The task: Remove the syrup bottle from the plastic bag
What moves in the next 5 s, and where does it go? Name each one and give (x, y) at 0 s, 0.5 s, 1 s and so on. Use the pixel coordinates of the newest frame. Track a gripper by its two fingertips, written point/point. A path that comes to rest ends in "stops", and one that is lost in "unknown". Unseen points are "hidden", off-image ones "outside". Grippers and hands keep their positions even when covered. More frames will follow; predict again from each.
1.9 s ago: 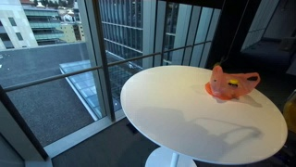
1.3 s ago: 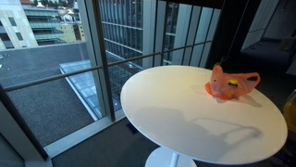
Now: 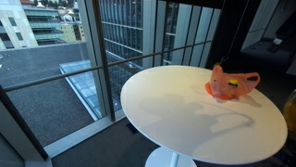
black robot gripper: (270, 51)/(287, 54) (250, 54)/(270, 56) (241, 55)/(261, 56) (239, 56)/(259, 57) (233, 51)/(254, 52) (225, 57)/(245, 59) (223, 65)/(243, 67) (226, 70)/(245, 72) (225, 72)/(245, 73) (226, 75)/(245, 77) (229, 79)/(247, 80)

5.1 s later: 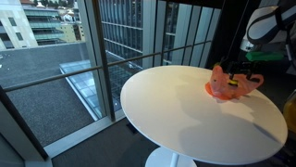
syrup bottle with yellow cap and label: (231, 89) (231, 89) (231, 85) (230, 79) (231, 69) (234, 69) (234, 78) (233, 86) (232, 93) (231, 95) (231, 96)
black robot gripper: (230, 80)/(247, 80) (232, 83)/(246, 82) (231, 80)/(242, 80) (230, 73)/(237, 75) (233, 61)/(240, 63) (238, 60)/(245, 62) (236, 68)/(243, 71) (234, 77)/(242, 79) (232, 84)/(242, 85) (232, 86)/(244, 84) (235, 84)/(250, 81)

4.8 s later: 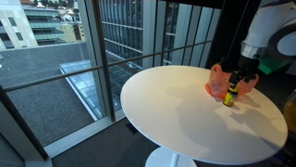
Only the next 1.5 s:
black robot gripper: (232, 87)/(246, 83) (240, 80)/(255, 78) (249, 72)/(265, 71) (256, 66)/(273, 65)

